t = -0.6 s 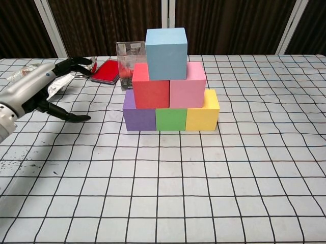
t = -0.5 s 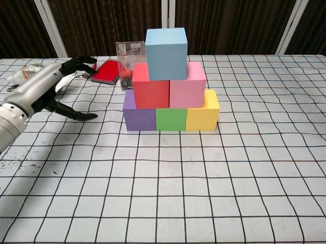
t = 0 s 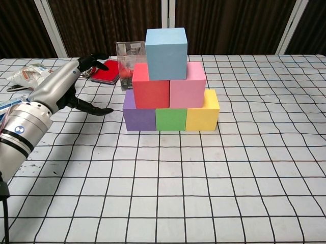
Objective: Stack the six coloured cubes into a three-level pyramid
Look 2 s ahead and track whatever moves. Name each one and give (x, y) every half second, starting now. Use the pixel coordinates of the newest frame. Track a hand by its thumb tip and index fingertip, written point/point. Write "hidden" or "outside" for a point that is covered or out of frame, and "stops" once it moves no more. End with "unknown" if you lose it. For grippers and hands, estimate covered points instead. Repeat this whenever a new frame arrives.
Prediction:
five-fingered robot hand: (113, 110)/(108, 56) (120, 109)/(116, 57) (124, 109)/(121, 56) (110, 101)/(104, 46) (98, 94)/(91, 38)

